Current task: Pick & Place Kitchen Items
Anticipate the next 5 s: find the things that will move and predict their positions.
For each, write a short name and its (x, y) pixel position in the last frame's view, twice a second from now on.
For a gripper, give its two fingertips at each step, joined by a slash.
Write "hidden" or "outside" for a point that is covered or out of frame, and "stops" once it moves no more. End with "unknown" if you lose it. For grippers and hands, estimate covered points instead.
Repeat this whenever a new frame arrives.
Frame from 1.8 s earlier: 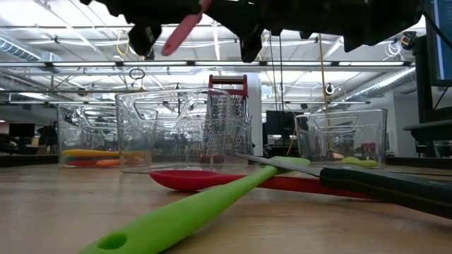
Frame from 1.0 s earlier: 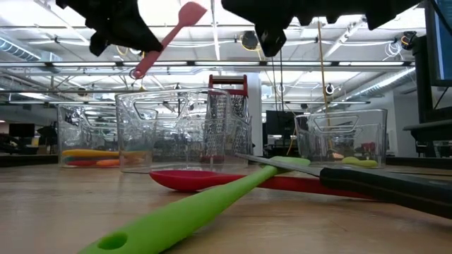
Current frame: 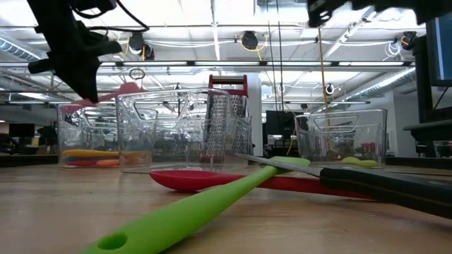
pink spatula: (103, 97) (112, 111) (108, 122) (109, 131) (97, 153) stops
robot's left gripper: (97, 101)/(97, 101) (108, 112)/(108, 112) (103, 124)/(104, 124) (102, 132)/(105, 131) (98, 130)/(110, 129) (134, 81)/(142, 72) (100, 42)/(103, 29) outside/(2, 46) outside outside outside
robot's right gripper: outside outside outside outside outside outside outside outside (349, 48)/(349, 48) (338, 67)/(338, 67) (335, 55)/(335, 55)

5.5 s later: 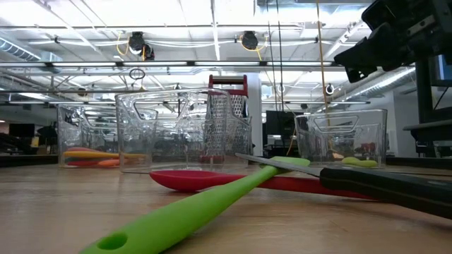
black-handled knife: hidden hidden hidden hidden hidden (131, 2) (189, 19) (199, 67) (182, 104) (182, 121) (185, 119)
robot's left gripper: outside outside outside outside outside (53, 38)/(54, 25) (199, 15)/(202, 6) (206, 71)/(209, 66) (191, 98)/(195, 95) (190, 120)/(193, 117) (189, 120)/(193, 117)
robot's right gripper: (335, 54)/(335, 54) (335, 54)/(335, 54) (335, 54)/(335, 54) (335, 53)/(335, 53) (332, 43)/(332, 43) (335, 40)/(335, 40) (341, 29)/(341, 29) (342, 35)/(342, 35) (340, 42)/(340, 42) stops

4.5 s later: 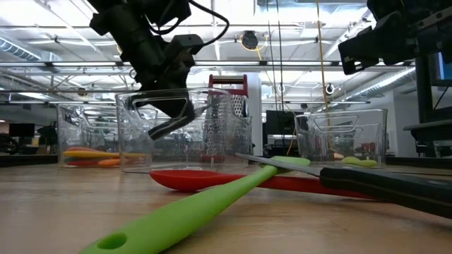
pink spatula: (97, 153) (96, 153) (95, 153) (92, 153) (89, 154) stops
black-handled knife: (182, 121) (185, 119) (182, 119) (181, 131) (189, 133) (195, 152) (199, 164) stops
clear plastic bin: (174, 131) (178, 131) (180, 131) (182, 131) (193, 131) stops
clear plastic bin with colorful utensils: (107, 136) (106, 135) (105, 135) (102, 135) (97, 133) stops
robot's left gripper: (190, 120)/(193, 117) (189, 120)/(193, 117) (184, 122)/(186, 119) (181, 135)/(184, 132) (187, 136)/(194, 130) (186, 109)/(194, 96) (177, 52)/(180, 32) (145, 18)/outside (126, 28)/(121, 8) (112, 46)/(103, 28) (107, 38)/(94, 21)
robot's right gripper: (339, 43)/(339, 43) (339, 44)/(339, 44) (339, 44)/(339, 44) (339, 44)/(339, 44) (342, 50)/(342, 50) (341, 44)/(341, 44) (360, 3)/(360, 3) outside outside outside outside

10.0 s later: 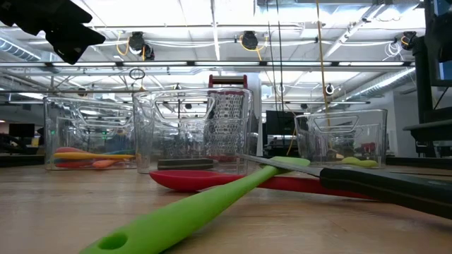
robot's left gripper: (105, 38)/(91, 19) (104, 38)/(91, 19) (104, 38)/(91, 19) (105, 38)/(91, 19) (105, 38)/(91, 19) (105, 38)/(91, 19) (105, 38)/(91, 19) (105, 35)/(92, 14) (107, 23)/outside outside outside
robot's right gripper: outside outside outside outside outside outside outside outside (451, 103)/(449, 113) outside/(351, 8) outside

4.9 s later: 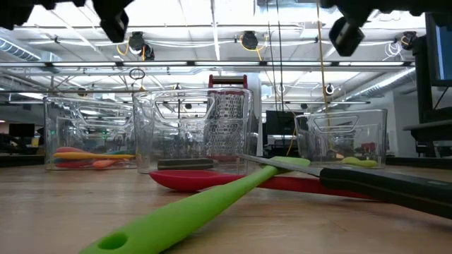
black-handled knife: hidden hidden hidden hidden hidden hidden hidden (225, 12) (218, 35) (196, 48) (196, 54)
robot's left gripper: outside outside outside outside outside (248, 2)/outside outside (242, 19)/(242, 12) (230, 49)/(231, 43) (204, 64)/(206, 60) (201, 69)/(204, 66)
robot's right gripper: outside outside outside outside outside outside outside outside (230, 5)/(229, 22) (250, 23)/(248, 39) (278, 14)/(274, 30)

